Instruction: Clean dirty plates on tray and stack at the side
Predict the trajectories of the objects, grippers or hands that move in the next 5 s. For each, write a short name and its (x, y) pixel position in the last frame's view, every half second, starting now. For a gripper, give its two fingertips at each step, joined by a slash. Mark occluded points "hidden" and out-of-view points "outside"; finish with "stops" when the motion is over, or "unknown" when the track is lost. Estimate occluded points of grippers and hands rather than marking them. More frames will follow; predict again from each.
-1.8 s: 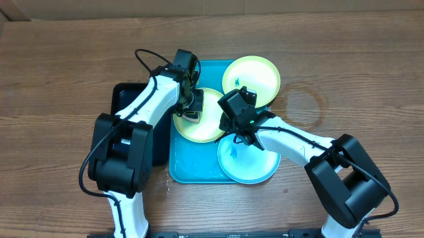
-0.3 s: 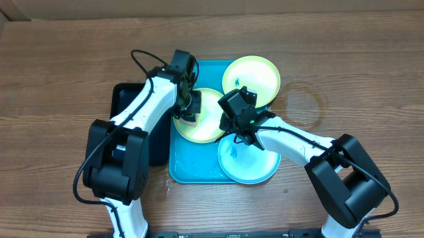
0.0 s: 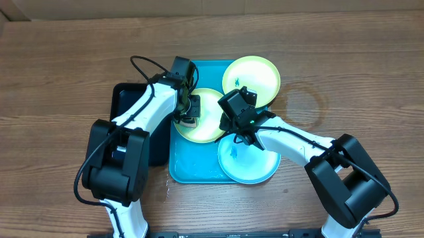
green-topped sponge: (189, 118) (189, 120) (189, 120) (192, 119) (201, 111) (191, 113) (192, 122) (206, 115) (191, 112) (193, 115) (199, 108)
robot's left gripper: (189, 115)/(189, 115) (189, 117)/(190, 117) (190, 118)/(190, 118) (193, 119)/(194, 119) (202, 111)/(202, 111) (193, 109)/(193, 109) (196, 121)/(196, 121) (208, 108)/(209, 108) (190, 112)/(191, 112) (195, 114)/(195, 114) (201, 103)/(201, 103)

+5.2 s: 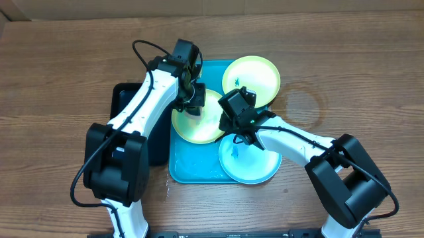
green-topped sponge: (193, 107) (190, 118) (191, 118) (191, 118) (191, 118) (191, 118) (191, 118) (209, 111) (189, 117) (190, 120) (212, 117)
robot's left gripper: (196, 105)/(196, 105) (191, 115)/(191, 115) (192, 116)/(192, 116) (192, 116)/(192, 116) (192, 116)/(192, 116) (192, 116)/(192, 116) (195, 115)/(196, 115) (210, 110)/(210, 110) (191, 112)/(191, 112) (193, 117)/(193, 117) (215, 116)/(215, 116)

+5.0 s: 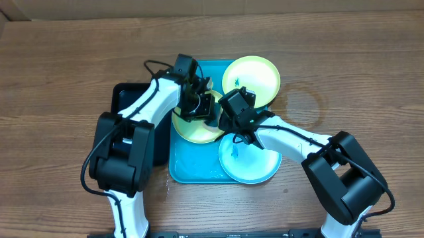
green-topped sponge: (212, 117) (196, 113) (191, 114) (190, 106) (181, 107) (167, 119) (153, 132) stops
robot's left gripper: (215, 116)/(215, 116) (197, 109)/(197, 109) (192, 112)/(192, 112) (200, 115)/(201, 115) (155, 102)/(155, 102) (150, 123)/(150, 123) (141, 125)/(160, 122) (129, 99)/(155, 91) (105, 102)/(142, 89) stops

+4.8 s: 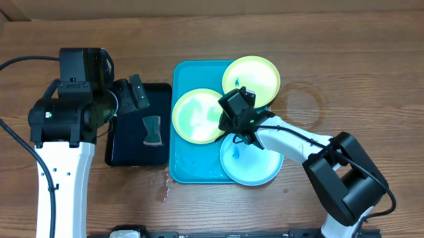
yellow plate: (199, 116) (199, 108) (185, 108) (162, 108) (144, 90) (136, 79) (126, 65) (122, 56) (119, 47) (119, 48) (123, 56)
robot's right gripper: (230, 120)/(230, 120) (232, 112)/(233, 112) (219, 110)/(219, 110) (196, 107)/(196, 107) (179, 83)/(179, 83) (172, 66)/(172, 66) (164, 50)/(164, 50) (161, 41)/(161, 41) (153, 38)/(153, 38) (155, 35)/(155, 35) (161, 48)/(161, 48)

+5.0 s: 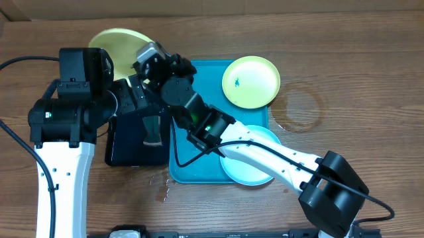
yellow plate: (123, 56) (184, 49) (246, 56) (309, 83) (310, 107) (307, 110) (304, 110) stops
robot's right gripper: (161, 48)/(161, 48) (207, 63)/(207, 63) (290, 74)/(290, 74) (334, 106)/(334, 106) (335, 127)/(335, 127) (323, 137)/(323, 137) (313, 135)/(316, 138) (303, 130)/(315, 139) (281, 142)/(296, 148) (274, 149)/(291, 153) (275, 153)/(290, 155)

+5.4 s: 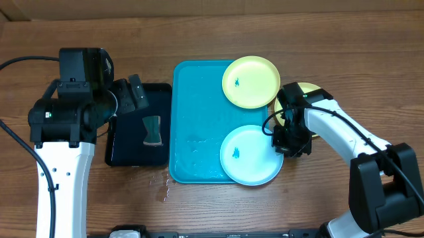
light blue plate: (252, 155) (228, 138) (217, 133) (214, 130) stops
robot's left gripper: (103, 103)/(140, 90) (103, 103)/(140, 90) (103, 103)/(140, 90) (103, 103)/(140, 90) (103, 103)/(140, 90) (103, 103)/(140, 90) (103, 103)/(140, 90) (103, 101)/(140, 87) (117, 123)/(145, 113) (128, 123)/(149, 117) (149, 131)/(158, 130)
robot's right gripper: (279, 155)/(284, 156) (257, 144)/(258, 144) (242, 140)/(243, 140) (241, 133)/(248, 135) (241, 132)/(255, 136) (244, 135)/(257, 140) (246, 134)/(252, 137) (245, 134)/(252, 137) (243, 134)/(247, 135) stops

